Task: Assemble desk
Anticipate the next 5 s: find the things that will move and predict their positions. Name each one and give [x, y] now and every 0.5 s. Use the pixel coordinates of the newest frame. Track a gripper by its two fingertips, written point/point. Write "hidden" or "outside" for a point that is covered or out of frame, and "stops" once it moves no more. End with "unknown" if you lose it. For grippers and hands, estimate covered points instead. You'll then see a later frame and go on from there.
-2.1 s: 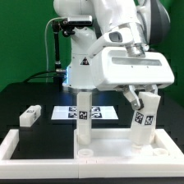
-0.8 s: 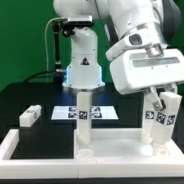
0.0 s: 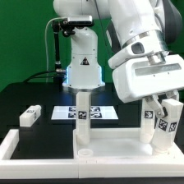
gripper: [165, 116]/[174, 114] [165, 117]/[174, 114] [159, 118]/[179, 113] [159, 118]/[179, 113] [160, 114]/[180, 108] [161, 98]/[181, 94] [170, 97]/outside [154, 97]/[178, 89] [153, 97]/[177, 89] [146, 105]/[171, 97] [147, 114]/[172, 105]

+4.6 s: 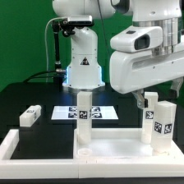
gripper: [146, 107]/[171, 99] [147, 114]/[172, 106] [149, 111]/[175, 103] [152, 114]/[179, 107] [158, 114]/[173, 109] [159, 113]/[171, 110] [154, 113]/[170, 112] [153, 112]/[167, 113] [160, 110]/[168, 113] [153, 110]/[176, 112] [150, 112]/[182, 109]

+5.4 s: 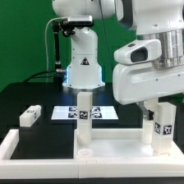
gripper: [153, 120]/[182, 113] [158, 118]/[174, 116] [158, 117]/[173, 118] [155, 117]/[165, 119] [152, 116]/outside [151, 118]/[181, 112] [155, 118]/[176, 114] [154, 117]/[170, 116] [155, 115]/[167, 117] [157, 115]/[166, 118] [161, 115]/[165, 120]

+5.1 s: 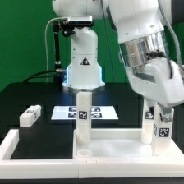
white desk leg: [163, 131] [163, 131] [162, 131] [160, 130] [158, 130] [161, 130] [164, 130] [160, 130] [149, 129] stops
white desk top: [122, 145] [122, 145] [122, 145] [121, 145] [120, 145] [121, 145] [121, 145] [117, 141] [110, 142] [110, 144] [110, 144]
gripper: [159, 116]/[165, 120] [151, 117]/[180, 119] [145, 120]/[178, 116] [154, 118]/[169, 117] [152, 117]/[167, 118] [160, 116]/[169, 119] [164, 116]/[169, 120] [167, 116]/[166, 120] [169, 116]/[165, 123] [163, 108]/[163, 115] [153, 91]/[151, 94]

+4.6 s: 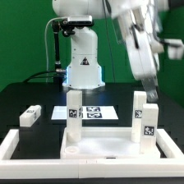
gripper: [155, 95]/[154, 99] [153, 91]/[152, 95] [127, 82]/[131, 82] [110, 78]/[126, 74] [77, 76]/[101, 69] [57, 75]/[83, 68] [33, 92]/[60, 86] [25, 96]/[51, 89] [31, 98]/[57, 91] [36, 100]/[60, 92] [24, 101]/[47, 94]

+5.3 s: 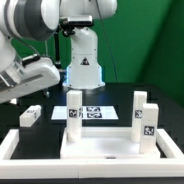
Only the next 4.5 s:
white desk leg: [30, 116] [30, 116] [30, 116] [30, 116] [30, 116] [30, 116] [30, 116] [29, 115] [30, 111] [32, 96]
gripper: [20, 105]/[43, 97] [12, 109]/[34, 102] [9, 115]/[32, 109] [12, 115]/[35, 112] [12, 116]/[35, 113] [12, 122]/[34, 120] [15, 122]/[31, 120] [18, 122]/[28, 121] [19, 117]/[30, 116] [23, 102]/[33, 101]

